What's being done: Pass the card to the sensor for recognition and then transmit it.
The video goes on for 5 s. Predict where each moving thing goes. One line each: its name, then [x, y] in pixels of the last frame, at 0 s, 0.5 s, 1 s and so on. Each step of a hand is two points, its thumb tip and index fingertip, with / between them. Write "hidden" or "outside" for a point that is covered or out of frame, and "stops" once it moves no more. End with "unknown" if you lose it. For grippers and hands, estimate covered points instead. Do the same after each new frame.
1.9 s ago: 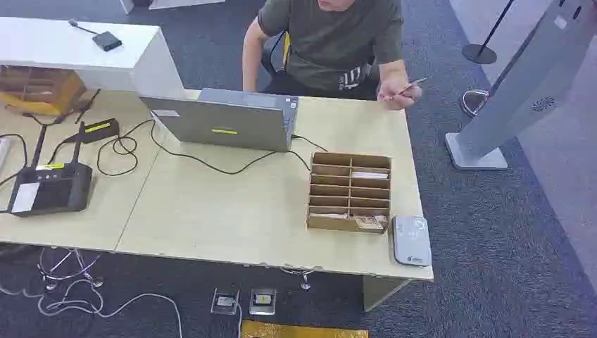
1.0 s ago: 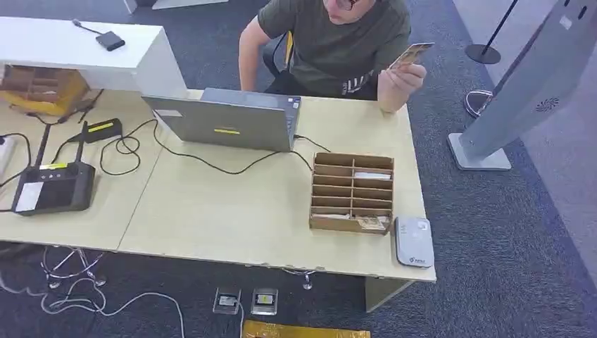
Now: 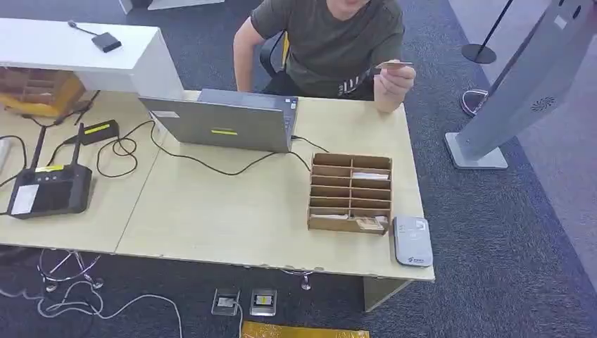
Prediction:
yellow printed card: [394, 64] [396, 65] [396, 73] [401, 80] [406, 92] [414, 110] [427, 134] [442, 161] [456, 189] [450, 184] [438, 172]
human hand: [391, 63]/[403, 69] [394, 62]/[405, 70] [394, 68]/[406, 76] [398, 73]/[408, 82] [402, 83]/[413, 93] [410, 100]/[421, 109] [425, 122]/[432, 132] [439, 148]/[445, 157] [453, 174]/[459, 181] [449, 170]/[454, 177] [439, 159]/[445, 166]
robot hand: outside outside [554, 199]/[585, 111] [527, 208]/[557, 123] [501, 219]/[536, 136] [488, 224]/[526, 144] [473, 225]/[512, 148] [463, 220]/[501, 147] [453, 216]/[490, 147] [460, 199]/[489, 147] [471, 180]/[490, 147]

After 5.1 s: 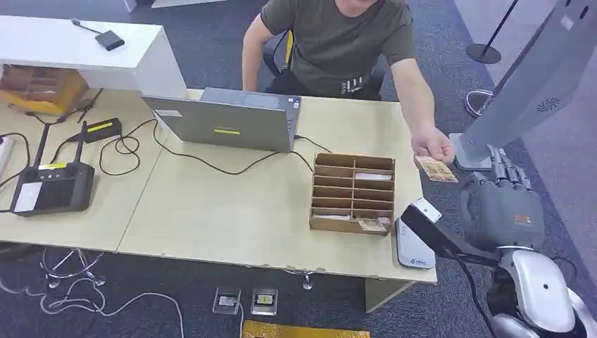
yellow printed card: [436, 169] [439, 173] [448, 177] [428, 163] [418, 169] [416, 178] [426, 181] [441, 197] [440, 206] [435, 217] [427, 231]
human hand: [437, 157]/[443, 163] [440, 162]/[446, 168] [447, 165]/[452, 172] [429, 152]/[435, 160] [423, 160]/[418, 165] [421, 168]/[414, 171] [432, 175]/[425, 178] [412, 143]/[408, 151] [351, 90]/[350, 98] [331, 91]/[332, 99] [331, 91]/[333, 100]
robot hand: [473, 176]/[490, 147] [460, 199]/[473, 162] [437, 196]/[479, 138] [421, 192]/[450, 129] [404, 191]/[432, 132] [409, 195]/[430, 134] [437, 168]/[456, 142] [450, 178]/[468, 152] [448, 187]/[464, 166] [440, 202]/[456, 180] [434, 219]/[451, 195]

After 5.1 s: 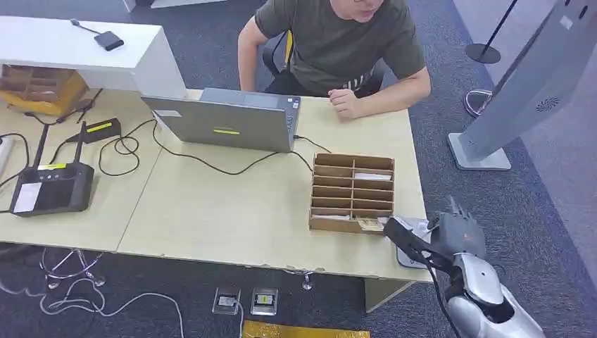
yellow printed card: [425, 233] [421, 239] [425, 242] [422, 237] [422, 184] [394, 170] [369, 163] [352, 147] [341, 118] [335, 117] [334, 117]
human hand: [331, 91]/[333, 100] [331, 92]/[333, 101] [329, 92]/[331, 101] [328, 93]/[331, 101] [329, 94]/[331, 102] [338, 107]/[352, 120] [345, 127]/[362, 141] [343, 135]/[352, 144] [332, 118]/[340, 125] [324, 114]/[330, 123] [324, 114]/[330, 124]
robot hand: [433, 222]/[451, 198] [428, 227]/[447, 206] [432, 231]/[451, 214] [426, 224]/[446, 204] [434, 162]/[447, 134] [401, 152]/[418, 120] [375, 147]/[393, 115] [357, 157]/[374, 122] [342, 172]/[365, 127] [334, 180]/[367, 130] [353, 208]/[384, 152]

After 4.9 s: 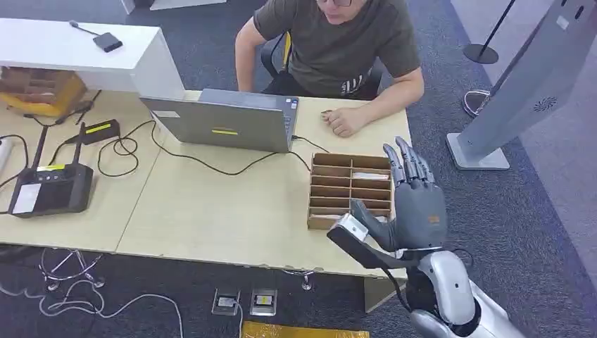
beige printed card: [369, 223] [369, 223] [369, 223] [369, 223] [369, 223] [369, 223] [369, 223] [369, 223] [367, 224] [367, 215] [377, 163]
robot hand: [355, 203]/[386, 146] [344, 230]/[373, 176] [354, 242]/[370, 185] [364, 244]/[370, 191] [363, 240]/[371, 188] [362, 238]/[368, 188] [363, 235]/[368, 187] [364, 233]/[367, 186] [361, 225]/[366, 186] [360, 206]/[369, 174] [373, 154]/[387, 118]

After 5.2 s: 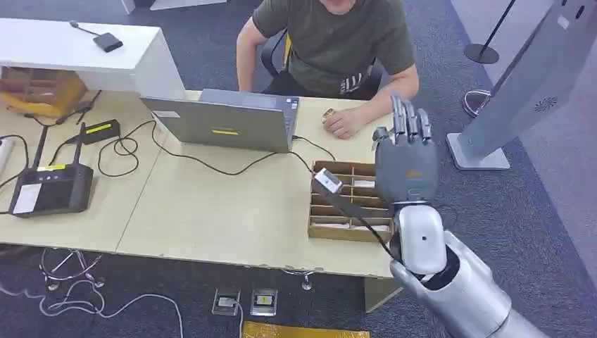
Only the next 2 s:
beige printed card: [381, 142] [399, 125] [378, 123] [383, 133] [396, 135]
human hand: [326, 117]/[328, 126] [365, 75]/[374, 88] [379, 104]/[388, 110] [381, 119]/[390, 124] [392, 130]/[401, 132]
robot hand: [379, 134]/[395, 95] [399, 110]/[419, 64] [377, 111]/[391, 77] [383, 127]/[396, 96] [395, 151]/[404, 123]

